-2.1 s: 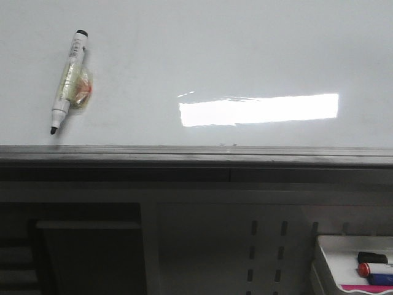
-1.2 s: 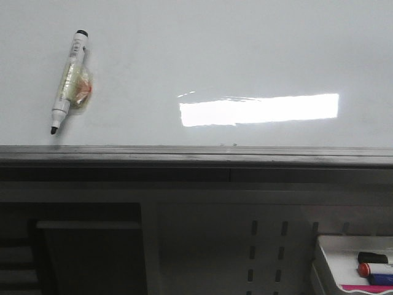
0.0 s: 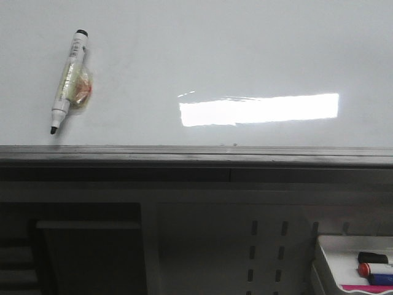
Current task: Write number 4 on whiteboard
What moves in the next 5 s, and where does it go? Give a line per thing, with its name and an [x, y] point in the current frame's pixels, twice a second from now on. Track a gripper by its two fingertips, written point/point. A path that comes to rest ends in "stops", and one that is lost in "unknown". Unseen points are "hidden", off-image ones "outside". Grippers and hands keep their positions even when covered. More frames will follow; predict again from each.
white marker with taped red magnet: [70, 82] [70, 82] [70, 82] [70, 82] [70, 82] [74, 82] [100, 78] [137, 49] [142, 53] [147, 45] [160, 23]
robot's left gripper: outside outside outside outside [37, 91]/[65, 94] [63, 119]/[75, 120] [88, 115]/[93, 120] [114, 93]/[117, 104] [118, 97]/[120, 108] [118, 96]/[120, 110] [61, 46]/[76, 70]

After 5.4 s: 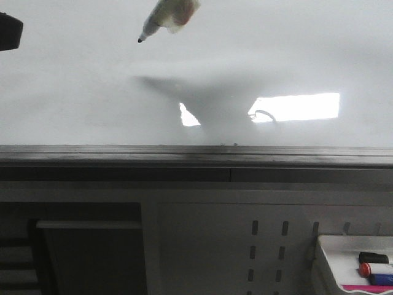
white marker with taped red magnet: [170, 6] [168, 50] [212, 59] [190, 47] [176, 76] [153, 91] [118, 78] [99, 79] [84, 83] [76, 85] [79, 85]
robot's left gripper: outside/[17, 37] outside/[15, 38] outside/[14, 40] outside/[14, 42] outside/[14, 43] [57, 79]/[69, 104] [95, 121]/[100, 131] [85, 108]/[91, 112] [56, 115]/[64, 113] [69, 129]/[88, 124] [29, 54]/[52, 46]
robot's right gripper: outside [191, 14]/[200, 15] [232, 21]/[241, 21] outside [200, 53]/[208, 52] [155, 17]/[165, 17] [137, 18]/[148, 18] [118, 12]/[162, 12] [130, 4]/[174, 4] [136, 9]/[180, 9] outside

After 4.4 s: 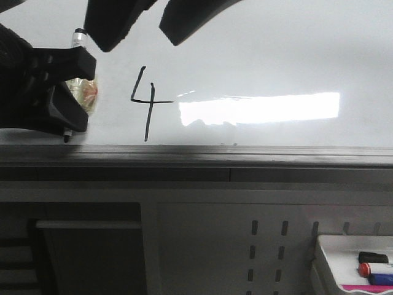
robot's left gripper: [73, 128]/[84, 125] [47, 85]/[73, 77] outside stops
robot's right gripper: [136, 11]/[180, 10] outside outside outside stops

